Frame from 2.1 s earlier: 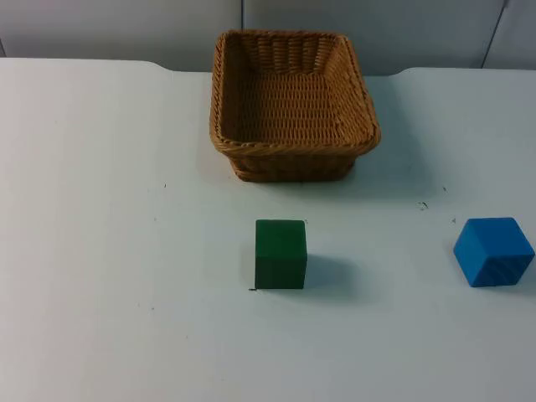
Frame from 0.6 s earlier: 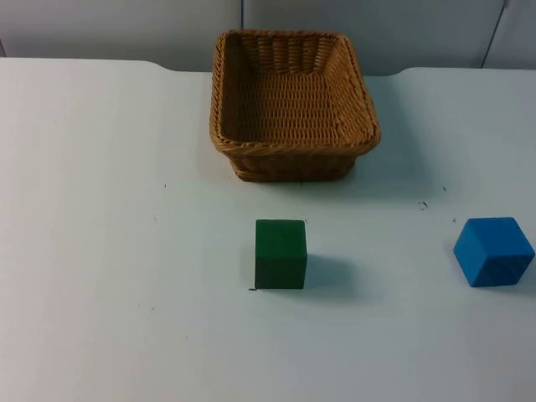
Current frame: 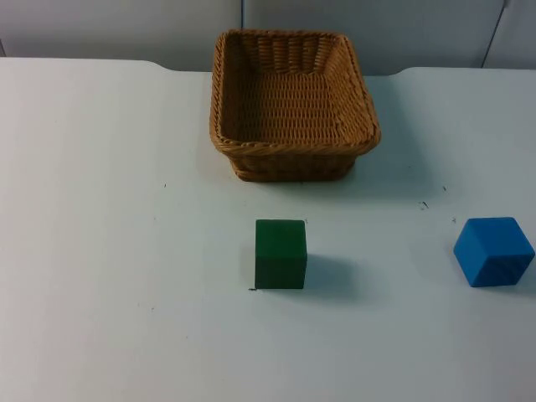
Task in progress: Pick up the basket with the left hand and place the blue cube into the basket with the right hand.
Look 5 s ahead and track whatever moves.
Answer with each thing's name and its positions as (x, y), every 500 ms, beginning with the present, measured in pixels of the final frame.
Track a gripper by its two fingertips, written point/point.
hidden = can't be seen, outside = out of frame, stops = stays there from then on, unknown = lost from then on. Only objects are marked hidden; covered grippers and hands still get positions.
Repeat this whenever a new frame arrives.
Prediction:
wicker basket: (294, 106) (294, 106) (294, 106) (294, 106) (294, 106) (300, 107) (306, 110) (283, 115) (241, 122) (200, 128) (153, 141)
left gripper: outside outside (141, 44)/(223, 15) (175, 84)/(250, 59) (198, 110)/(264, 88) (215, 129)/(251, 118) (223, 127)/(240, 123) (192, 130)/(209, 126) (142, 138)/(160, 133) (93, 147)/(111, 140) (39, 163)/(58, 156)

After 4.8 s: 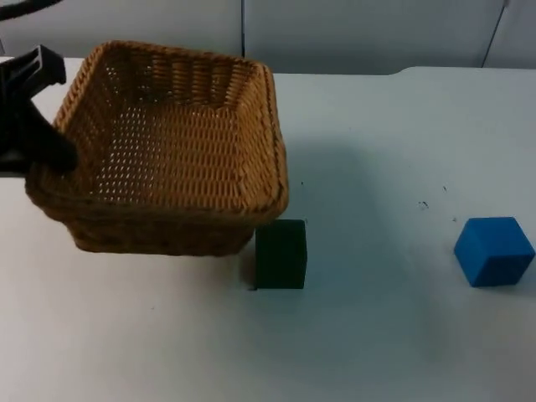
wicker basket: (163, 150) (137, 128) (136, 134) (135, 137) (134, 139) (134, 139) (135, 140) (135, 140) (136, 141) stops
blue cube: (493, 252) (493, 252) (493, 252) (493, 252) (496, 240) (510, 182) (523, 124) (534, 77) hidden (190, 42) (167, 95)
left gripper: (54, 169)/(73, 162) (17, 155)/(36, 147) (15, 162)/(34, 154) (15, 163)/(34, 156) (14, 165)/(34, 158) (15, 165)/(34, 158) (15, 166)/(35, 158) stops
right gripper: outside outside (528, 215)/(534, 219) (483, 229)/(534, 234) (453, 228)/(534, 233) (480, 166)/(534, 170) (507, 105)/(534, 106) (528, 55)/(534, 55) outside (157, 23)/(223, 17) (137, 86)/(201, 76)

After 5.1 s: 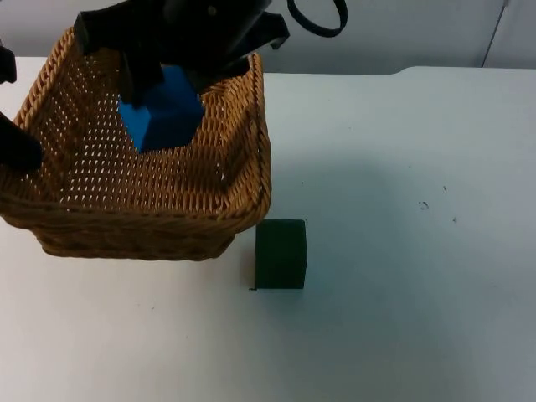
wicker basket: (139, 142) (137, 152) (137, 152) (123, 144) (112, 149) (107, 164) (102, 178) (97, 187) (92, 190) (88, 195) (85, 195)
blue cube: (161, 109) (160, 138) (161, 138) (145, 131) (138, 137) (138, 151) (139, 165) (137, 172) (132, 174) (128, 176) (125, 177)
left gripper: (18, 168)/(39, 160) (18, 172)/(38, 164) (18, 171)/(38, 163) (7, 164)/(26, 157) (1, 172)/(18, 165) (1, 191)/(13, 185) (0, 210)/(9, 204) (0, 222)/(4, 217) (0, 230)/(1, 224) (0, 240)/(0, 233) (0, 238)/(1, 218)
right gripper: (132, 102)/(195, 90) (131, 133)/(193, 119) (118, 128)/(201, 113) outside outside outside outside outside outside outside outside

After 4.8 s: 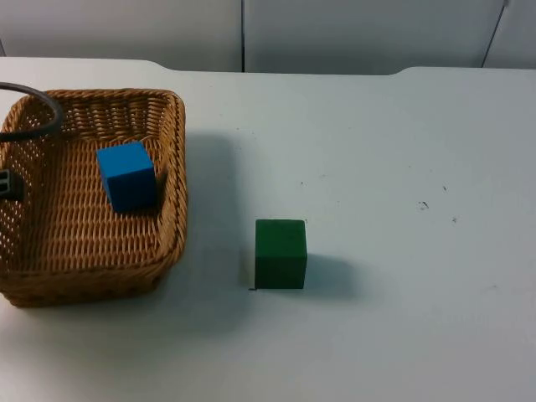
left gripper: (0, 243)/(0, 234) (0, 230)/(2, 194) outside outside outside outside outside outside outside outside outside

